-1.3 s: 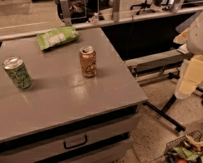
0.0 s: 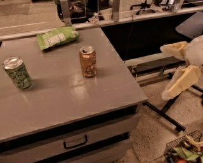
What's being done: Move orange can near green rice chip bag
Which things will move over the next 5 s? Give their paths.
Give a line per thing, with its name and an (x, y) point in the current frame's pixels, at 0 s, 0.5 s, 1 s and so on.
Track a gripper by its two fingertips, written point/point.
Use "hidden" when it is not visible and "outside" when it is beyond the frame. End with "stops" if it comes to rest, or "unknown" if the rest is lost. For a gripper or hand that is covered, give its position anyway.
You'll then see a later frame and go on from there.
orange can: (88, 61) (88, 61) (88, 61) (88, 61) (88, 61) (88, 61) (88, 61) (88, 61) (88, 57) (87, 50) (89, 39)
robot gripper: (164, 97)/(161, 48) (150, 92)/(144, 45) (138, 88)/(134, 43) (126, 83)/(128, 41) (111, 78)/(117, 41) (103, 78)/(111, 43) (97, 76)/(106, 44) (89, 72)/(96, 45) (85, 65)/(92, 46) (84, 57)/(91, 43) (85, 46)/(92, 33)

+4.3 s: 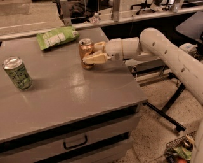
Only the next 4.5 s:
orange can: (87, 53) (88, 43) (87, 36) (85, 32) (83, 31) (81, 32) (81, 34) stops
robot gripper: (84, 60)/(90, 46) (85, 49)/(92, 37) (83, 42)/(91, 30) (81, 37)/(88, 26) (78, 35)/(86, 25) (77, 36)/(85, 26) (75, 37)/(85, 25) (73, 41)/(90, 25) (76, 42)/(98, 21) (79, 40)/(102, 19)

